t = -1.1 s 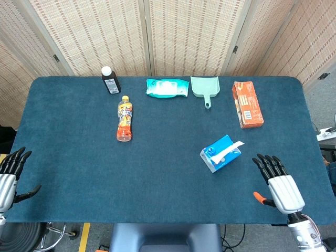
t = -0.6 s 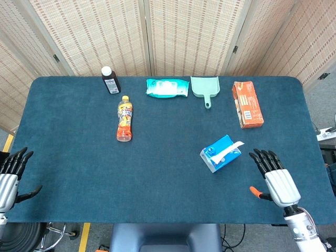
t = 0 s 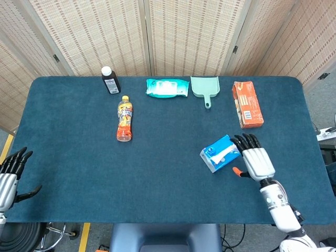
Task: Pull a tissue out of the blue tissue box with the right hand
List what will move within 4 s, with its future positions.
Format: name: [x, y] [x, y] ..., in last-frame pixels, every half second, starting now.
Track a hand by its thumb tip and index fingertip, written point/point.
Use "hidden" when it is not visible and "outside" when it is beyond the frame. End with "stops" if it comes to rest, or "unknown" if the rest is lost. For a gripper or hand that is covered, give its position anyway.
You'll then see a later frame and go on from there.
white tissue: [226, 152] [224, 154] [225, 155] [233, 157] [238, 180] [244, 188] [250, 188] [246, 187] [240, 185]
right robot hand: [234, 168]/[231, 139] [224, 160]/[224, 151] [229, 161]/[228, 153] [241, 167]/[241, 158] [250, 191]/[249, 181] [256, 196]/[249, 162] [262, 194]/[257, 152] [259, 193]/[253, 156] [252, 194]/[249, 157]

